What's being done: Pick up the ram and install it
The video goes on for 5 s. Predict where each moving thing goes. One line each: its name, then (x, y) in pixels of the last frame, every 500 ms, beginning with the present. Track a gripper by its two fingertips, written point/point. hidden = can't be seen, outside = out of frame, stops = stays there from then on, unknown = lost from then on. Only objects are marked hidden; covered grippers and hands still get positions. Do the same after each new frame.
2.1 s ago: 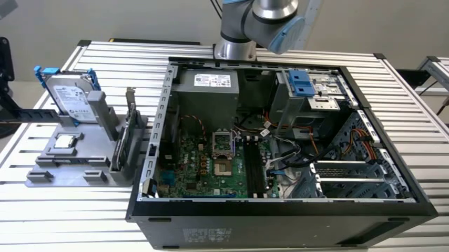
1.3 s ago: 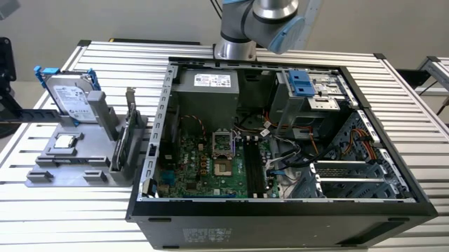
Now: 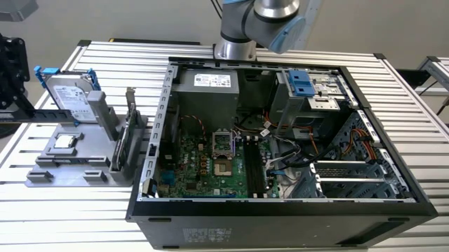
RAM stick: (22, 116) (28, 116) (34, 116) (40, 115) (46, 115) (52, 114) (58, 113) (63, 112) (69, 112) (76, 111) (81, 110)
gripper: (24, 116)/(24, 116) (31, 116)/(31, 116) (37, 116)/(37, 116) (43, 116)/(43, 116) (47, 116)/(47, 116) (48, 113)/(48, 113) (53, 112)/(53, 112) (61, 111)/(61, 111) (69, 111)/(69, 111) (76, 111)/(76, 111) (84, 111)/(84, 111)

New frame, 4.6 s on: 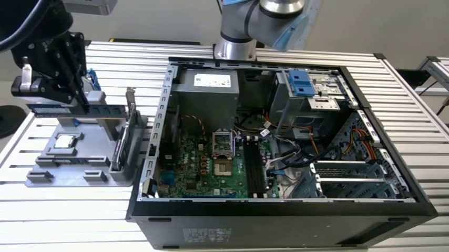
RAM stick: (77, 111) (82, 110) (87, 109) (93, 108) (99, 108) (107, 108) (115, 108) (123, 108) (133, 108) (142, 108) (149, 108)
gripper: (78, 111)/(78, 111) (85, 111)/(85, 111) (90, 110)/(90, 110) (93, 108)/(93, 108) (100, 107)/(100, 107) (108, 107)/(108, 107) (116, 107)/(116, 107) (125, 107)/(125, 107) (134, 107)/(134, 107) (144, 108)/(144, 108) (151, 108)/(151, 108)

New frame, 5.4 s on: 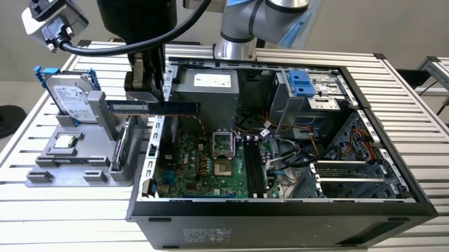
RAM stick: (153, 109) (159, 109) (166, 109) (173, 109) (180, 110) (188, 110) (196, 110) (204, 110) (213, 110) (222, 110) (228, 111)
gripper: (155, 108)/(155, 108) (161, 108)/(161, 108) (167, 109)/(167, 109) (173, 109)/(173, 109) (180, 110)/(180, 110) (188, 110)/(188, 110) (197, 110)/(197, 110) (206, 110)/(206, 110) (214, 111)/(214, 111) (223, 111)/(223, 111) (231, 111)/(231, 111)

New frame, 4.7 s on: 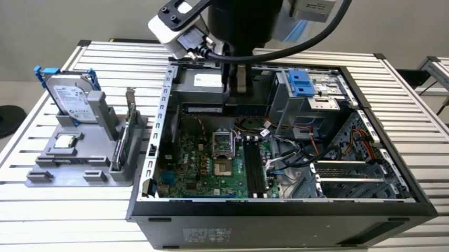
RAM stick: (225, 111) (230, 111) (236, 111) (242, 111) (246, 111) stops
gripper: (226, 111)/(226, 111) (233, 111)/(233, 111) (236, 111)/(236, 111) (243, 111)/(243, 111) (248, 111)/(248, 111) stops

